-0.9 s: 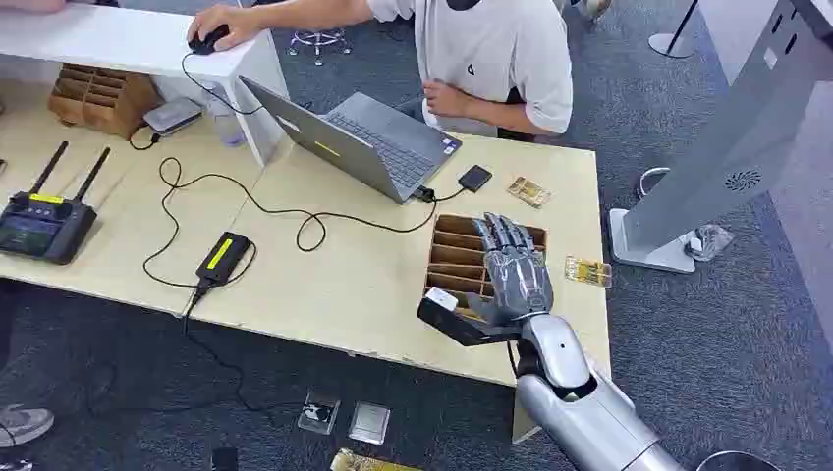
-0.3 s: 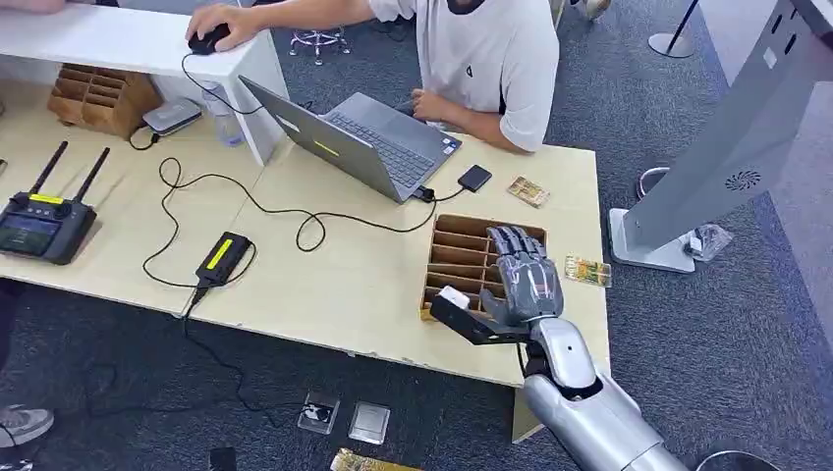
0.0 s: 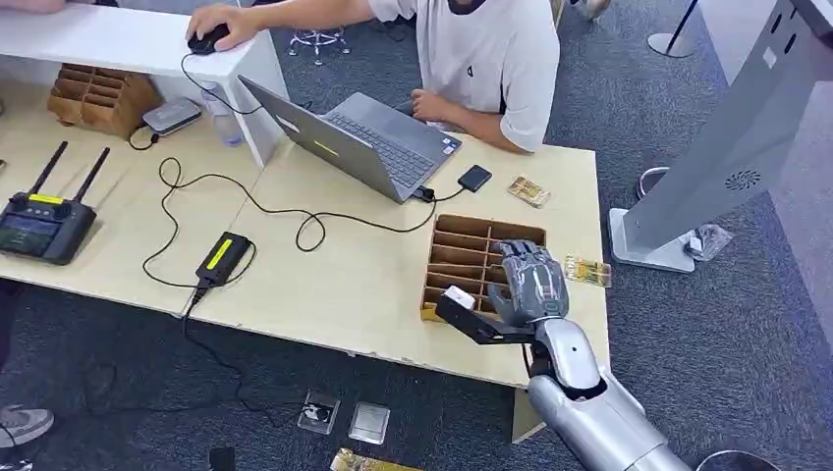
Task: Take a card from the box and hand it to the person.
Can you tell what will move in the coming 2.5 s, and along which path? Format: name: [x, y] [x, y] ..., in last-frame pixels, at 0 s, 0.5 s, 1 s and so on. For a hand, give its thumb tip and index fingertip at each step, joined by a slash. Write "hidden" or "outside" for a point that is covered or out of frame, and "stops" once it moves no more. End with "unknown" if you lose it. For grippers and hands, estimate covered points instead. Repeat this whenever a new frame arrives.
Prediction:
human hand on the right: [414, 91]/[413, 100] [413, 91]/[411, 100] [413, 91]/[411, 100] [413, 91]/[411, 100] [437, 99]/[434, 108] [461, 106]/[456, 117]

